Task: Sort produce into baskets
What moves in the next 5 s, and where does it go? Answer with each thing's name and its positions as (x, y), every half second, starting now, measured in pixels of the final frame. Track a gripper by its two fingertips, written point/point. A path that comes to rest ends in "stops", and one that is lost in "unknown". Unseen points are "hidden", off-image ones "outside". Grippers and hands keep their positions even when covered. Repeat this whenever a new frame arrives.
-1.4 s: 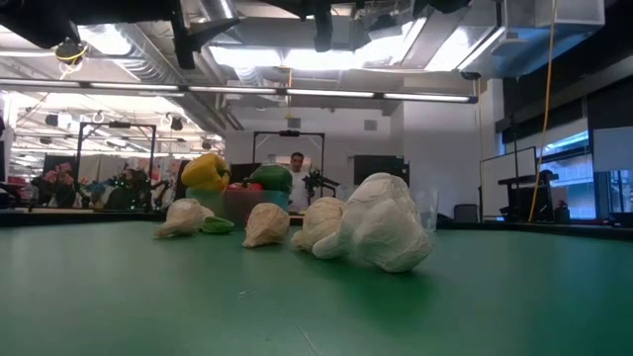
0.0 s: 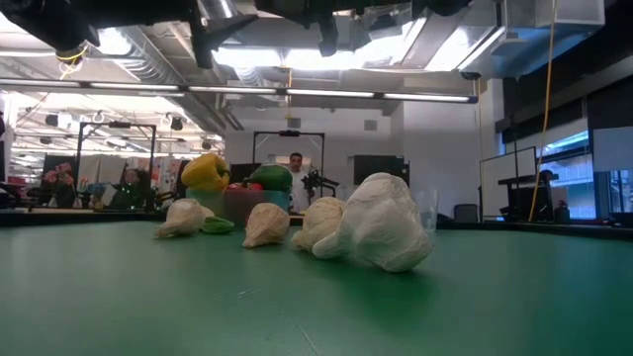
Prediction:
robot's left gripper: (257, 14)/outside (258, 16)/outside (258, 12)/outside (258, 10)/outside (258, 7)/outside (257, 5)/outside (257, 3)/outside outside outside outside outside
robot's right gripper: outside/(259, 2) outside/(259, 2) (255, 1)/(258, 7) outside/(257, 6) outside/(255, 4) outside/(255, 5) (250, 5)/(258, 23) (248, 26)/(257, 57) (259, 46)/(270, 77) (259, 50)/(272, 79) (260, 52)/(273, 81)

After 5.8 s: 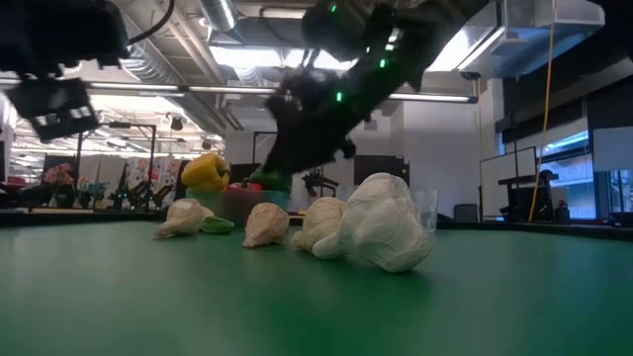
robot's left gripper: (45, 107)/(10, 48) (136, 128)/(126, 93) (152, 131)/(148, 103) (165, 105)/(160, 71) (164, 24)/outside outside outside outside outside outside outside
robot's right gripper: (264, 168)/(280, 171) (266, 224)/(284, 220) (271, 234)/(279, 233) (246, 171)/(251, 174) (183, 79)/(189, 86) outside outside outside outside outside outside

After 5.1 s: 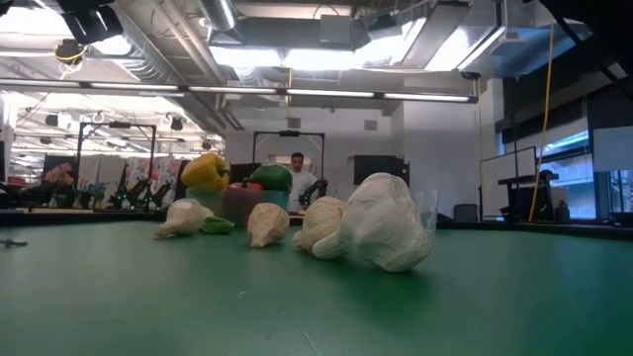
robot's left gripper: outside outside outside outside outside outside outside outside outside outside (95, 128)/(82, 113)
robot's right gripper: outside outside outside outside outside outside outside outside outside outside (221, 30)/(246, 39)

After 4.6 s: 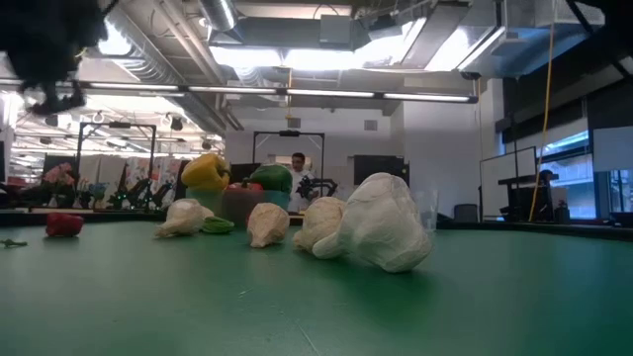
small red pepper: (64, 224) (64, 224) (64, 224) (63, 224) (48, 221) (36, 218) hidden hidden hidden hidden hidden
robot's left gripper: (75, 64)/(68, 45) (99, 137)/(83, 121) (85, 213)/(76, 203) (89, 228)/(79, 219) (73, 240)/(72, 233) (89, 214)/(89, 212) outside outside outside outside outside
robot's right gripper: outside (223, 33)/(249, 42) (242, 49)/(263, 54) (245, 53)/(266, 58) (248, 55)/(268, 59) (248, 55)/(268, 59) (254, 58)/(273, 61) (252, 57)/(273, 62) (252, 59)/(273, 65) (251, 58)/(273, 64) outside/(311, 7)

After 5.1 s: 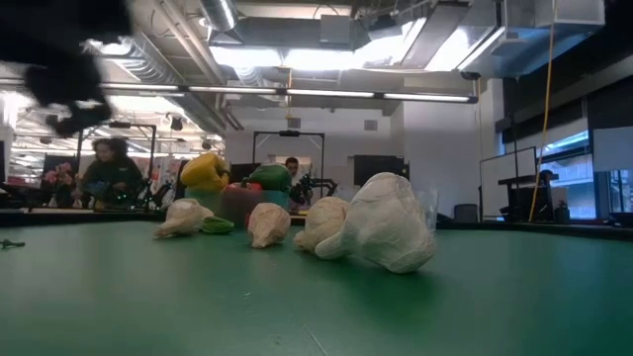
small green pepper: (217, 225) (217, 225) (217, 226) (216, 226) (207, 225) (204, 204) (196, 98) hidden hidden hidden hidden
long-stemmed garlic bulb: (182, 219) (182, 219) (170, 219) (120, 219) stops
robot's left gripper: (101, 95)/(84, 60) (226, 146)/(226, 142) (231, 204)/(227, 205) (232, 222)/(228, 222) (221, 227)/(217, 228) (211, 231)/(210, 231) (212, 97)/(205, 87) outside outside outside outside
robot's right gripper: outside outside outside outside outside outside outside outside outside outside outside/(341, 2)

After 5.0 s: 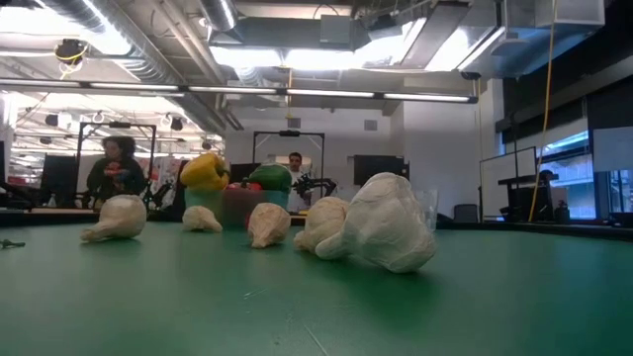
small pinkish-red vegetable: (256, 221) (256, 221) (256, 221) hidden hidden (205, 122) (169, 32) hidden hidden hidden hidden
robot's left gripper: outside (125, 13)/outside (145, 29)/outside (148, 39)/(133, 4) (145, 51)/(131, 19) (149, 68)/(141, 48) (144, 36)/(143, 11) outside outside stops
robot's right gripper: outside/(341, 2) (253, 109)/(271, 119) (244, 193)/(263, 194) (240, 225)/(260, 223) (246, 224)/(248, 224) (188, 120)/(193, 122) (174, 42)/(180, 45) outside outside outside outside

